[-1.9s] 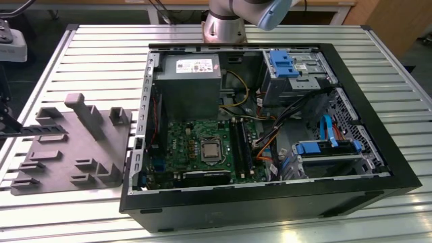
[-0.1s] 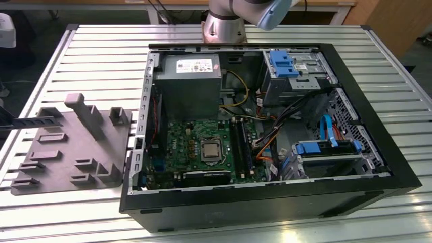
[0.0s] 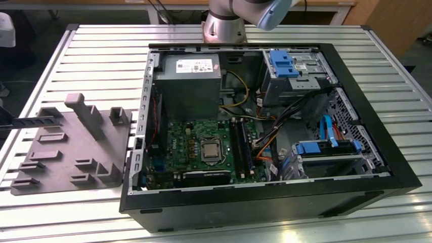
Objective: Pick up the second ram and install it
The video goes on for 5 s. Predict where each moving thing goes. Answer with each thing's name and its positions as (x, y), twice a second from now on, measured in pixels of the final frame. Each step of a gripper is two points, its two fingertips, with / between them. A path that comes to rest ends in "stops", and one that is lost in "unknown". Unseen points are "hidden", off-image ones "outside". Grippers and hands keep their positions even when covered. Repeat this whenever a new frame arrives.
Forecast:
blue RAM stick: (16, 123) (13, 122) (11, 120) (9, 119) (7, 117) (5, 115) (4, 114) (3, 112) (2, 109) (1, 107) (0, 105)
gripper: (7, 126)/(7, 127) (6, 124)/(5, 125) (3, 123)/(3, 124) (2, 121)/(1, 122) outside outside outside outside outside outside outside

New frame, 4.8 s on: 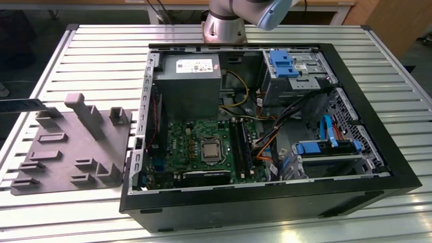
blue RAM stick: (0, 106) (0, 104) (0, 102) (0, 99) (0, 96) (0, 95) (0, 94) (0, 94) (0, 94) (1, 94) (3, 94)

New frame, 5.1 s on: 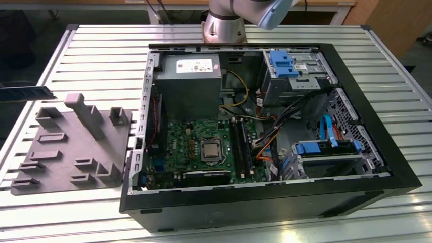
blue RAM stick: (4, 94) (10, 94) (17, 94) (23, 94) (30, 94) (36, 94) (42, 93) (49, 93) (55, 93) (62, 93) (68, 93)
gripper: outside outside (4, 97)/(3, 98) (12, 96)/(11, 97) (19, 96)/(18, 97) (26, 96)/(25, 97) (32, 96)/(32, 97) (38, 95)/(38, 96) (45, 95)/(44, 96) (52, 95)/(51, 96) (59, 95)/(59, 96)

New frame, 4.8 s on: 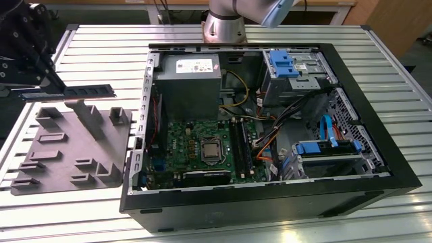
blue RAM stick: (65, 93) (73, 93) (80, 92) (87, 92) (93, 92) (99, 92) (107, 92) (114, 92) (121, 92) (129, 92) (136, 92)
gripper: (56, 95)/(56, 96) (63, 95)/(63, 96) (71, 95)/(71, 96) (78, 94)/(78, 95) (85, 94)/(85, 95) (90, 94)/(90, 95) (97, 94)/(97, 95) (106, 94)/(105, 95) (113, 94)/(113, 95) (121, 94)/(121, 95) (129, 94)/(128, 95)

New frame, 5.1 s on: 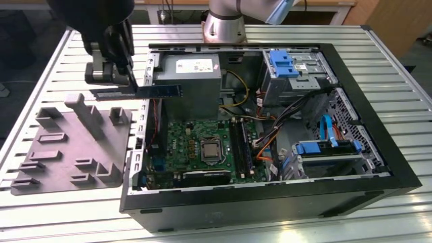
blue RAM stick: (138, 92) (144, 92) (151, 92) (158, 92) (165, 92) (173, 92) (179, 93) (184, 93) (189, 94) (194, 95) (199, 95)
gripper: (130, 94)/(129, 95) (136, 94)/(136, 95) (144, 94)/(144, 95) (152, 94)/(152, 95) (160, 94)/(160, 95) (166, 94)/(166, 95) (173, 94)/(173, 95) (180, 94)/(180, 95) (186, 95)/(186, 95) (192, 95)/(192, 96) (197, 95)/(197, 96)

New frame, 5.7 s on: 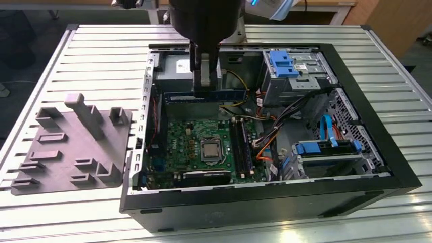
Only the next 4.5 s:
blue RAM stick: (205, 97) (207, 98) (209, 100) (211, 101) (213, 103) (214, 105) (215, 106) (216, 109) stops
gripper: (201, 97)/(201, 98) (203, 99)/(203, 100) (205, 101)/(205, 101) (207, 102)/(207, 103) (209, 103)/(209, 104) (210, 105)/(210, 106) (211, 107)/(211, 108) (212, 109)/(212, 110) (212, 111)/(212, 112) (212, 112)/(213, 113)

